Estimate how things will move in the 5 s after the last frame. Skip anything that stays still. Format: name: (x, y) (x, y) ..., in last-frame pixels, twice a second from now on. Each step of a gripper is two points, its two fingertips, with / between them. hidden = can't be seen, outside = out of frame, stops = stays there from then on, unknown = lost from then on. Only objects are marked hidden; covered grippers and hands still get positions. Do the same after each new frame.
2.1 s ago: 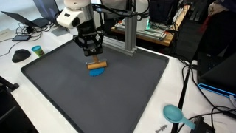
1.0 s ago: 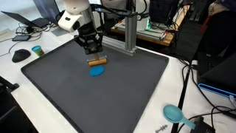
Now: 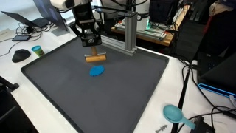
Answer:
wooden roller with handle: (95, 54) (95, 55) (94, 58) (95, 61) (96, 64) stops
gripper: (87, 42)/(96, 41) (88, 43)/(97, 42) (87, 45)/(95, 45) (88, 49)/(96, 49) (90, 53)/(98, 52) stops

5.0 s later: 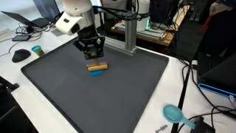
wooden roller with handle: (97, 64) (97, 64) (97, 64) (97, 63) (97, 63) (97, 63) (97, 63) (97, 62) (97, 62) (97, 56) (99, 48)
gripper: (90, 54)/(98, 53) (90, 54)/(98, 53) (90, 54)/(98, 53) (90, 54)/(98, 53) (90, 54)/(98, 52) (90, 54)/(98, 52) (90, 53)/(98, 52) (90, 53)/(98, 52) (90, 53)/(98, 51) (90, 47)/(97, 46) (93, 40)/(99, 39)

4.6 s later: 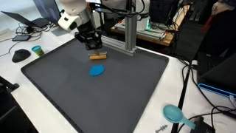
wooden roller with handle: (97, 54) (100, 46) (102, 38) (105, 30) (112, 27) (113, 21) (115, 22) (117, 24) stops
gripper: (90, 46)/(97, 45) (93, 38)/(100, 37) (95, 24)/(101, 24) (99, 14)/(106, 15) (108, 10)/(114, 12) (109, 4)/(116, 5) (112, 8)/(119, 9) (113, 9)/(119, 10) (114, 8)/(120, 9) (114, 7)/(123, 9) (114, 3)/(126, 6)

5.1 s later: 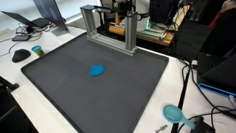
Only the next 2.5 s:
gripper: (114, 2)/(126, 5) outside/(122, 1) outside outside outside outside

